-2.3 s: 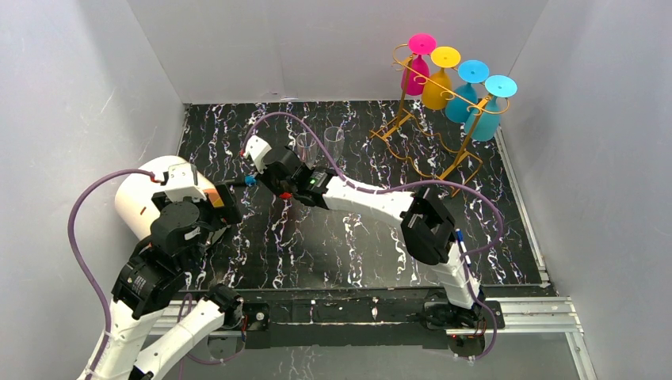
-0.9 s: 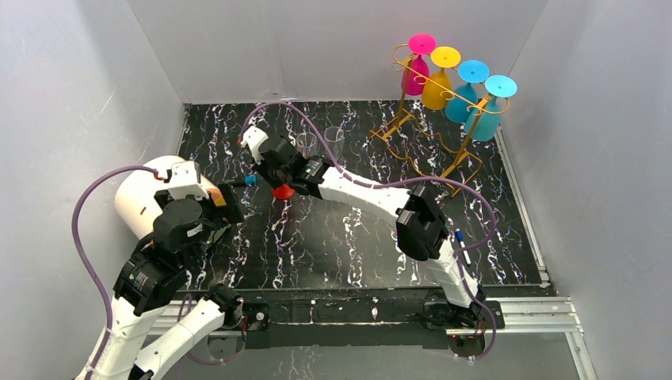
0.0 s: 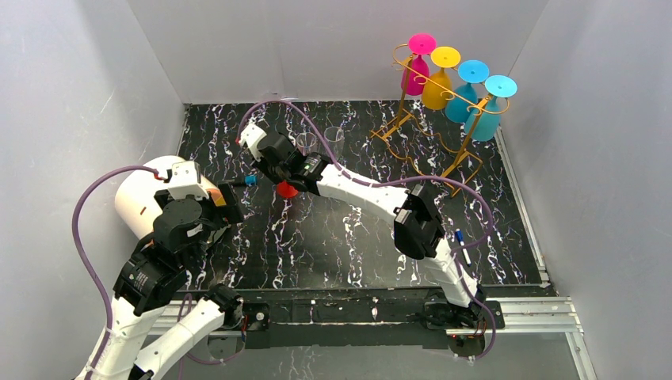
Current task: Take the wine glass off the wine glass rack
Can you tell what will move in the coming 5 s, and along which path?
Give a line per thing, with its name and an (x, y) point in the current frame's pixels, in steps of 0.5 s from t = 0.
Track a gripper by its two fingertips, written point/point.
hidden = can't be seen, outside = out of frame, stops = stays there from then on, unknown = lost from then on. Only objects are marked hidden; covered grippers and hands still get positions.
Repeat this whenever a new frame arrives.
light blue wine glass: (487, 113) (487, 113) (487, 113) hidden (487, 113) (487, 113) (487, 113) (487, 113) (487, 115) (477, 126) (466, 135)
blue wine glass: (464, 96) (464, 96) (464, 96) (464, 96) (464, 96) (464, 96) (464, 96) (464, 96) (464, 97) (458, 105) (451, 111)
gold wire glass rack: (436, 125) (436, 125) (436, 125) (436, 125) (436, 125) (436, 125) (436, 125) (436, 125) (435, 126) (428, 128) (420, 129)
robot's left gripper: (195, 199)/(235, 193) (193, 197)/(233, 191) (197, 191)/(237, 186) (244, 184)/(279, 187) (251, 191)/(285, 197) (255, 190)/(288, 198) (251, 192)/(285, 198) (250, 190)/(284, 196) (231, 185)/(268, 189) (232, 184)/(269, 184) (237, 181)/(273, 179)
robot's right gripper: (270, 168)/(270, 167) (263, 165)/(269, 157) (271, 152)/(284, 138) (404, 89)/(438, 85) (428, 161)/(458, 166) (442, 193)/(462, 206) (449, 171)/(464, 188) (446, 168)/(457, 183) (441, 170)/(451, 185) (423, 175)/(431, 191) (403, 175)/(408, 192)

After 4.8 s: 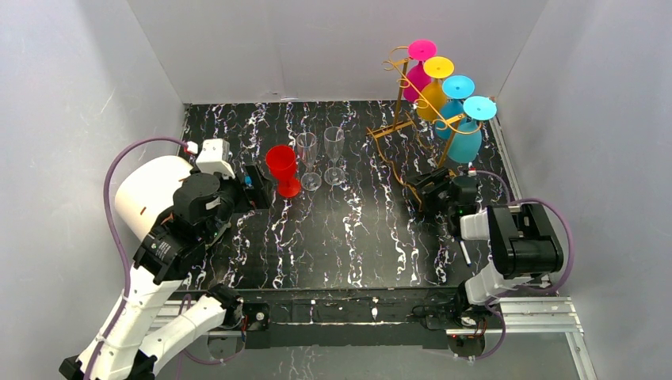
light blue wine glass: (468, 135) (462, 133) (455, 127) (455, 127) (455, 127) (455, 127) (455, 127) (455, 127) (454, 127) (454, 127) (462, 125)
robot's right gripper: (408, 178)/(415, 195) (400, 167)/(404, 185) (397, 159)/(400, 177) (407, 161)/(411, 179) (413, 167)/(420, 187) (448, 172)/(462, 193) (466, 104)/(491, 119) (482, 91)/(494, 104) (475, 95)/(483, 105) (474, 98)/(478, 105) (475, 99)/(476, 100)

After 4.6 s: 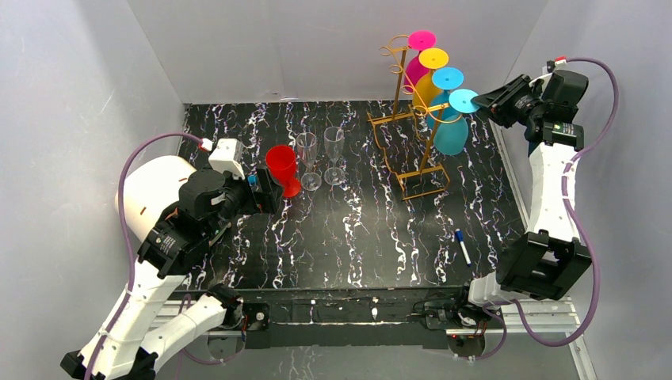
light blue wine glass: (454, 127) (463, 125) (468, 123) (469, 119) (477, 118) (478, 134) (463, 169) (423, 205) (382, 223) (350, 228) (339, 224)
robot's left gripper: (247, 184)/(282, 187) (248, 184)/(283, 186) (248, 184)/(283, 186) (249, 184)/(283, 186) (249, 184)/(283, 186) (252, 185)/(286, 187) (262, 189)/(293, 191) (298, 208)/(322, 211) (319, 221)/(334, 224) (332, 228)/(338, 229) (337, 233)/(338, 233)
robot's right gripper: (475, 99)/(476, 102) (478, 94)/(478, 94) (479, 94)/(479, 94) (485, 89)/(485, 89) (492, 87)/(492, 87) (492, 108)/(492, 108) (465, 146)/(465, 146) (421, 188)/(421, 188) (370, 211)/(370, 211) (342, 209)/(342, 209) (342, 217)/(343, 216)

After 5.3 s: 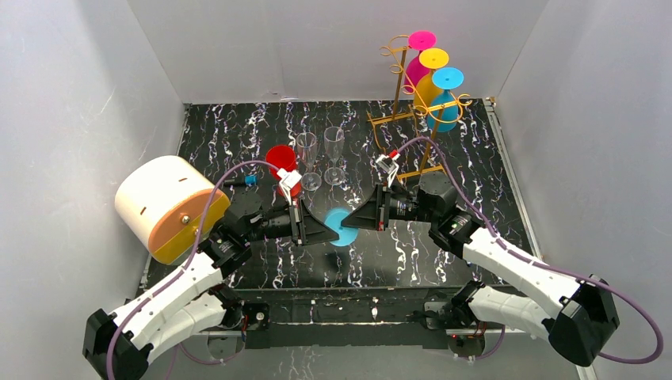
light blue wine glass: (340, 228) (340, 222) (339, 218) (334, 216) (328, 212) (329, 213) (333, 220) (345, 220) stops
robot's left gripper: (338, 234)/(339, 234) (337, 235)/(341, 236) (340, 230)/(342, 230) (338, 232)/(339, 233) (328, 244)/(328, 245) (318, 260)/(318, 262) (320, 262)/(319, 264) (322, 257)/(322, 259) (321, 256)/(321, 258) (317, 251)/(316, 268) (307, 236)/(310, 267)
robot's right gripper: (341, 221)/(341, 221) (341, 216)/(341, 216) (340, 213)/(340, 213) (340, 217)/(343, 214) (350, 203)/(363, 200) (349, 181)/(358, 181) (343, 193)/(345, 193) (348, 198)/(348, 198) (351, 202)/(351, 202) stops

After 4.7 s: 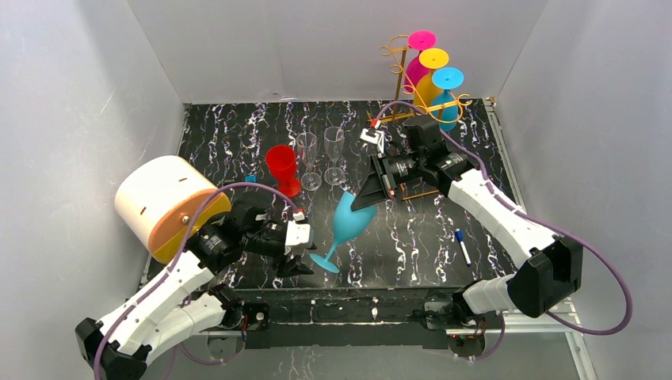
light blue wine glass: (349, 225) (350, 222) (348, 214) (348, 205) (349, 194) (327, 188) (308, 190) (299, 192) stops
robot's left gripper: (315, 250)/(314, 271) (301, 226)/(310, 259) (292, 216)/(311, 243) (275, 210)/(304, 226) (254, 210)/(288, 213) (233, 213)/(268, 209) (219, 213)/(253, 205) (214, 213)/(249, 204) (214, 212)/(249, 203) (214, 213)/(249, 204) (222, 212)/(257, 206)
robot's right gripper: (350, 207)/(350, 207) (345, 208)/(345, 208) (341, 207)/(341, 207) (342, 197)/(342, 197) (341, 187)/(341, 187) (312, 186)/(312, 186) (293, 190)/(293, 190) (286, 192)/(287, 192) (282, 192)/(286, 189) (278, 188)/(283, 183) (299, 183)/(308, 177)

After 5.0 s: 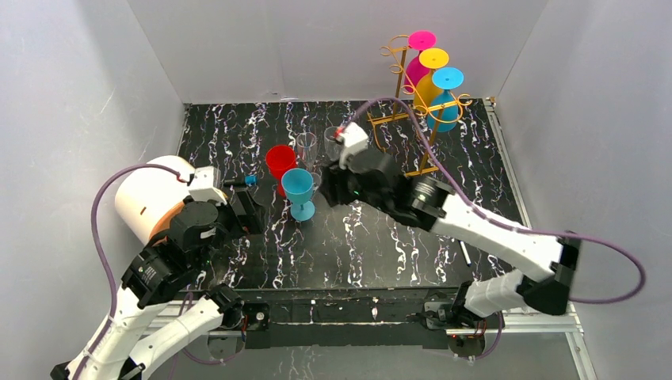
blue wine glass: (444, 104) (444, 104) (444, 104) (444, 104) (444, 104) (444, 104) (445, 104) (458, 99) (457, 94) stops
robot's left gripper: (229, 210)/(264, 206) (248, 210)/(282, 211) (250, 210)/(284, 212) stops
robot's right gripper: (320, 187)/(336, 179) (377, 194)/(397, 193) (427, 188)/(443, 197) (471, 138)/(484, 151) (472, 89)/(485, 101) (460, 70)/(469, 79) (457, 75)/(459, 78) (459, 72)/(459, 72) (462, 67)/(462, 67) (465, 68)/(465, 68) (469, 65)/(469, 65)

